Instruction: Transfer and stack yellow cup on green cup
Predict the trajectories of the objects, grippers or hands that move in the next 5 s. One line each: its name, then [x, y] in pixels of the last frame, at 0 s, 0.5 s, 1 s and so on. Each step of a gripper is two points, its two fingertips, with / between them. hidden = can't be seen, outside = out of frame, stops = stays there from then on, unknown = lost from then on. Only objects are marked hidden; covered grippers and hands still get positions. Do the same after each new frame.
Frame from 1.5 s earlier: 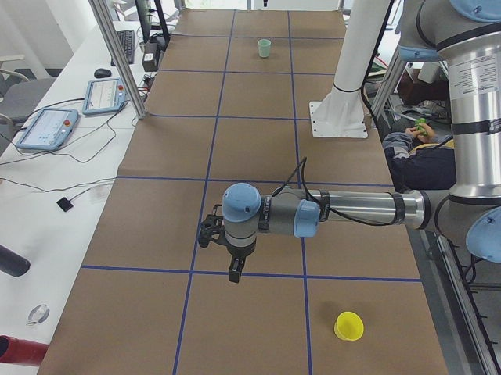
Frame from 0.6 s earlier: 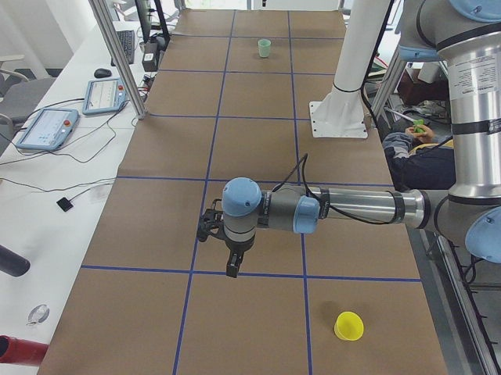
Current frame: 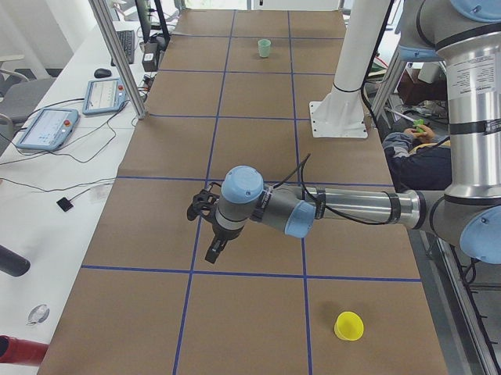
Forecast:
robot's left gripper: [210, 256]/[225, 233] [200, 250]/[214, 226] [198, 247]/[208, 221] [192, 257]/[190, 229] [198, 278]/[183, 257] [239, 312]/[211, 301] [291, 312]/[259, 319] [328, 298]/[302, 315] [342, 289]/[322, 309] [343, 292]/[324, 312] [341, 302]/[322, 322]

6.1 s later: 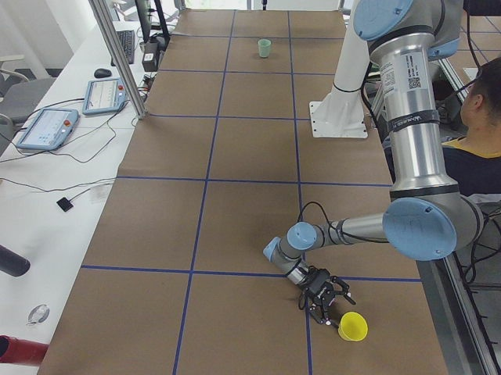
yellow cup: [352, 327] [357, 329] [360, 331] [361, 334] [362, 336] [363, 339] [357, 352] [351, 365] [327, 366] [260, 337] [192, 308]
robot's left gripper: [354, 305]/[338, 327] [362, 312]/[347, 335] [367, 317]/[352, 341] [373, 327]/[357, 351] [375, 331]/[361, 356] [376, 337]/[365, 355] [390, 352]/[375, 370] outside outside outside [193, 338]/[177, 322]
robot's right gripper: [264, 12]/[263, 7] [264, 12]/[263, 7] [264, 12]/[263, 7] [264, 12]/[263, 7] [264, 12]/[263, 7] [263, 12]/[262, 6] [263, 12]/[261, 6] [262, 12]/[260, 6] [260, 11]/[259, 5] [254, 9]/[253, 3] [250, 6]/outside

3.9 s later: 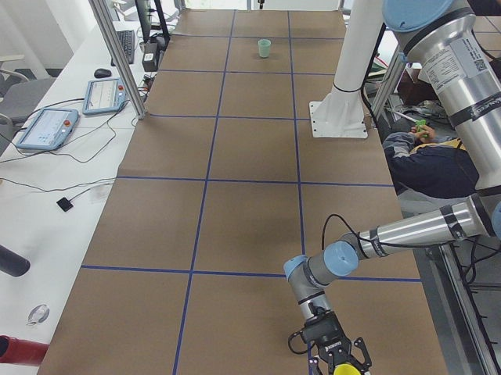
yellow cup: [346, 373] [278, 345] [210, 316] [170, 257] [155, 171] [182, 124] [216, 83] [231, 79] [233, 80] stops
robot's left gripper: outside outside [213, 356]/[194, 341] [152, 282]/[144, 265] [139, 180]/[144, 167] [177, 120]/[186, 111] [211, 82]/[222, 75] [229, 77]/[242, 73] [229, 79]/[242, 75] stops
robot's right gripper: [261, 11]/[259, 5] [256, 10]/[255, 4] [251, 7]/[249, 1] [247, 4]/outside [241, 3]/outside [235, 8]/[229, 1] [225, 16]/[217, 11] [222, 32]/[212, 29] [231, 48]/[225, 47] [241, 52]/[239, 53] [237, 58]/[237, 58]

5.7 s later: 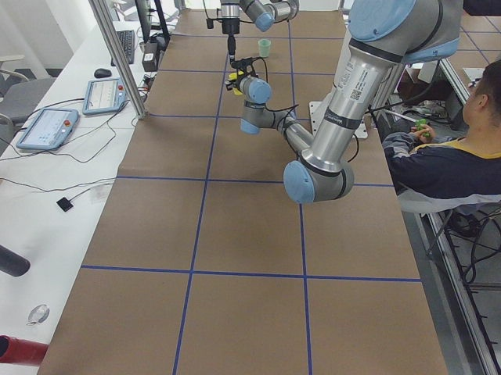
yellow cup: [236, 83] [237, 81] [238, 82] [239, 82] [239, 82] [240, 83] [240, 83] [240, 83] [239, 82] [237, 80] [230, 71]
robot's right gripper: [233, 67]/[233, 65] [239, 72]/[237, 70] [241, 76]/[238, 74] [241, 78]/[238, 76] [242, 80]/[239, 78] [241, 81]/[239, 80] [241, 81]/[239, 80] [241, 81]/[240, 81] [240, 81]/[239, 80] [236, 79]/[236, 79] [231, 72]/[231, 72]

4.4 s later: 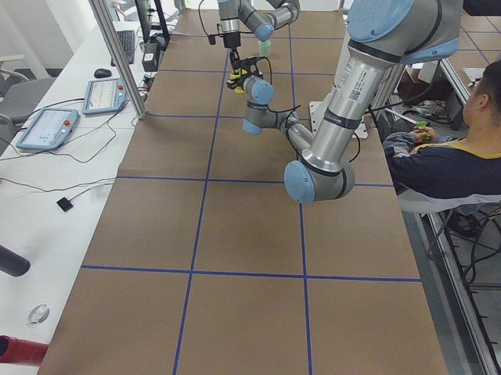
yellow cup: [238, 81] [231, 73] [224, 64] [217, 52] [210, 37] [214, 27] [225, 25] [237, 27] [249, 29] [257, 31] [260, 33]
robot's left gripper: [232, 80]/[250, 75] [232, 80]/[250, 76] [232, 80]/[250, 75] [228, 81]/[246, 75] [204, 103]/[220, 94] [170, 154]/[188, 142] [157, 205]/[178, 190] [181, 273]/[198, 248] [203, 295]/[216, 267] stops
robot's right gripper: [237, 80]/[237, 80] [232, 74]/[232, 73] [224, 63]/[224, 63] [216, 53]/[216, 53] [208, 36]/[208, 36] [212, 25]/[212, 24] [222, 22]/[222, 22] [231, 21]/[231, 21] [251, 28]/[251, 27] [258, 29]/[258, 29] [261, 33]/[261, 32]

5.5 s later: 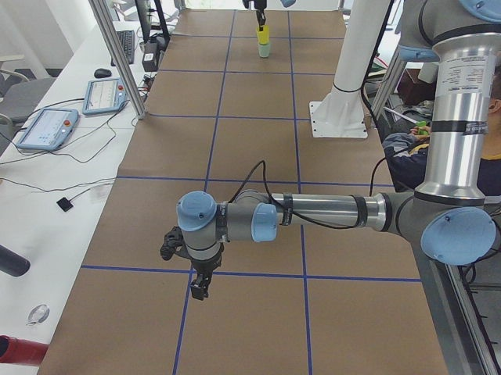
robot's left gripper: [205, 294]/[217, 266] [205, 294]/[217, 266] [205, 293]/[217, 265] [205, 293]/[217, 265] [206, 295]/[218, 267] [208, 297]/[220, 269] [215, 303]/[225, 273] [223, 301]/[231, 271] [223, 295]/[230, 264] [224, 291]/[229, 260] [224, 290]/[229, 260]
robot's right gripper: [261, 33]/[261, 33] [262, 33]/[261, 33] [262, 34]/[261, 33] [262, 35]/[259, 29] [254, 20]/[252, 13] [247, 3]/outside [254, 5]/outside [254, 8]/[254, 1] stops

